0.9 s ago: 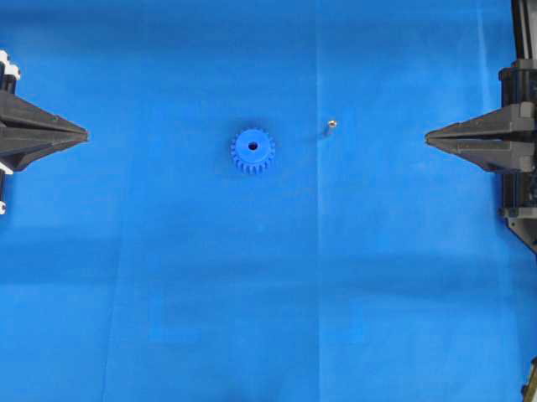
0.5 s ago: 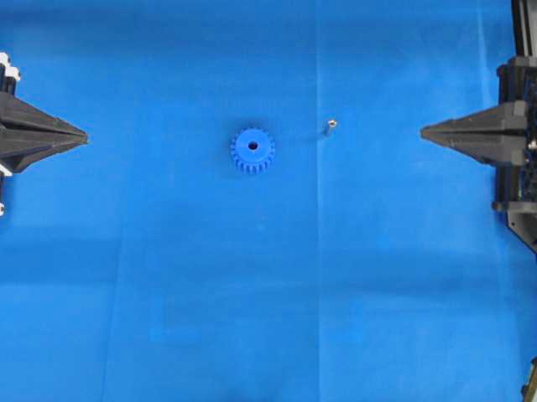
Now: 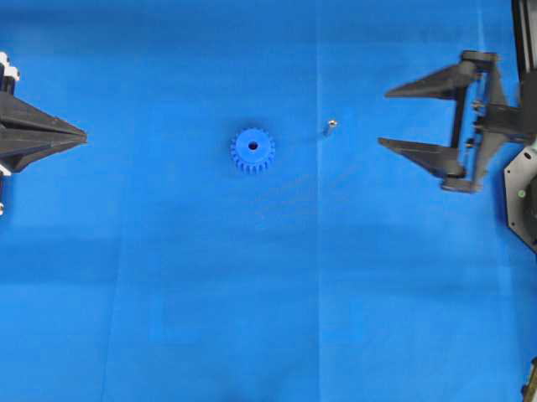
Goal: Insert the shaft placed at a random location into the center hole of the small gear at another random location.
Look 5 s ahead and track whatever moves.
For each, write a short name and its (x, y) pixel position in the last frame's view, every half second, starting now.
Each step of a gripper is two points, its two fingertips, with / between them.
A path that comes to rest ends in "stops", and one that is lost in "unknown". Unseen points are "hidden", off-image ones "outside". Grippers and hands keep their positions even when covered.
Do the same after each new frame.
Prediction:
small metal shaft: (331, 127) (331, 127) (331, 127) (331, 125) (332, 122) (335, 116) (305, 117) (258, 129) (254, 134) (250, 134) (250, 125)
robot's right gripper: (380, 141)/(389, 86) (333, 131)/(351, 88) (322, 132)/(339, 98) (326, 120)/(328, 116) (327, 114)/(328, 110) (331, 110)/(333, 106) (298, 111)/(300, 107) (247, 123)/(249, 118) (246, 127)/(247, 123) (243, 127)/(244, 123) (241, 117)/(243, 112)

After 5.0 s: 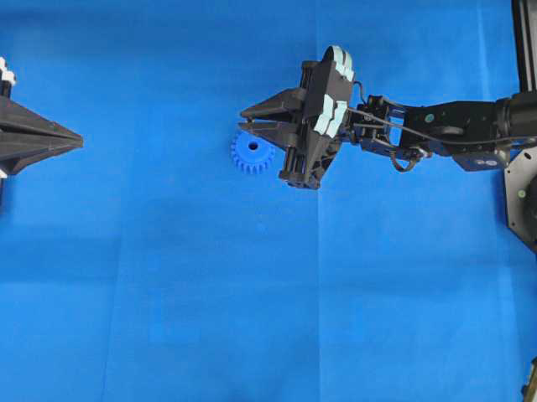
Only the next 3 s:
small metal shaft: (250, 124) (250, 132) (250, 139) (250, 142) (250, 146) stops
robot's right gripper: (241, 117)/(243, 113) (240, 130)/(242, 125) (243, 133)/(244, 129) (246, 141)/(247, 137) (246, 142)/(248, 138) (239, 161)/(256, 116) (239, 154)/(256, 105)

